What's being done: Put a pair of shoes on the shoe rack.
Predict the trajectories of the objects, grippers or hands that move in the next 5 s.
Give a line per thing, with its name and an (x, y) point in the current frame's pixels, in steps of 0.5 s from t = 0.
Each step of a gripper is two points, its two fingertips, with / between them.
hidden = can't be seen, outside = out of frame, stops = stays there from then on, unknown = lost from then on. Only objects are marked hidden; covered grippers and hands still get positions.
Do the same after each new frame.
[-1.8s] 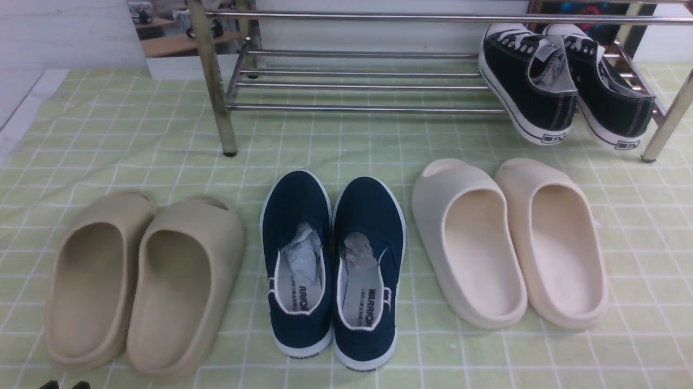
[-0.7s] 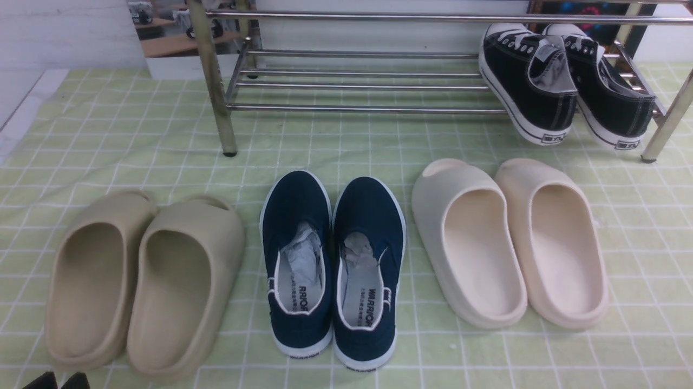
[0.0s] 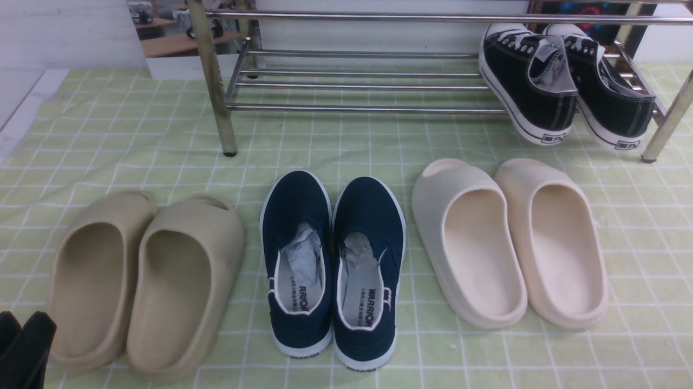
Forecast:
navy canvas shoe: (298, 263) (298, 263) (298, 263) (298, 263) (298, 263) (299, 238) (303, 176) (307, 113) (311, 82) stops
robot's left gripper: (17, 323)/(48, 324) outside outside (138, 246)/(138, 246) (273, 286)/(282, 285) (289, 279)/(305, 279) (280, 192)/(283, 191) (295, 84)/(298, 83) (312, 65)/(314, 64) (304, 59)/(318, 52) (287, 84)/(309, 78)

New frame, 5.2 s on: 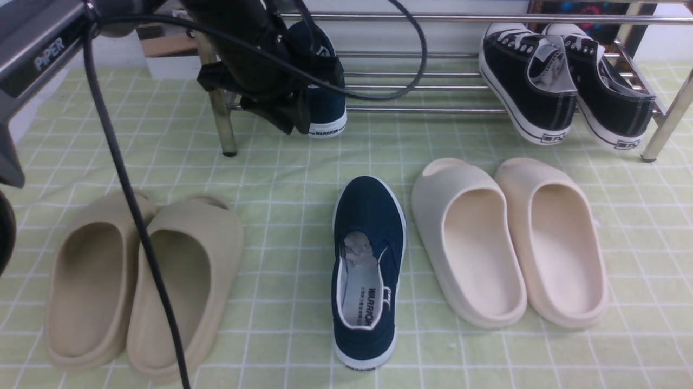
navy canvas shoe: (313, 79) (313, 79) (313, 79) hidden (313, 79) (313, 79) (313, 79) (313, 78) (312, 77) (301, 78) (299, 79)
navy canvas shoe: (368, 272) (368, 272) (357, 259) (387, 172) (387, 107) (381, 79) (373, 74) (368, 71) stops
robot's left gripper: (307, 124)/(320, 123) (329, 282)/(356, 282) (349, 285)/(351, 285) (383, 167)/(385, 167) (405, 91)/(407, 91) (379, 66)/(380, 65) (361, 60)/(387, 51) (365, 68)/(386, 61) (352, 101)/(352, 101) (314, 69)/(314, 69) (361, 68)/(366, 66)

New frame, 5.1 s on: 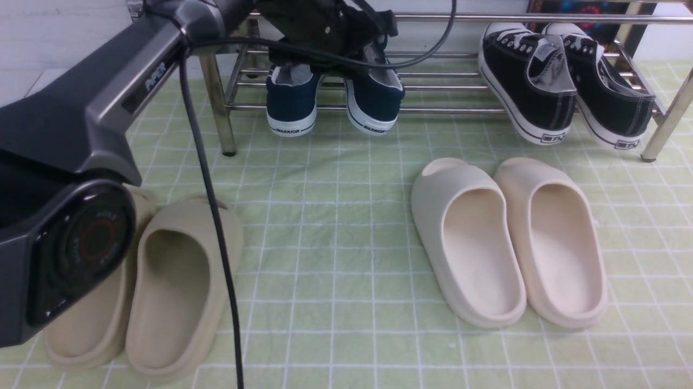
navy canvas shoe: (368, 71) (370, 71) (366, 73) (363, 84) stops
robot's left gripper: (368, 67)/(381, 62) (377, 72)/(400, 65) (368, 81)/(369, 81) (352, 72)/(373, 69) (296, 0)/(296, 0) (120, 52)/(120, 52) (163, 252)/(163, 252) (131, 199)/(131, 199) (3, 295)/(3, 295) outside outside

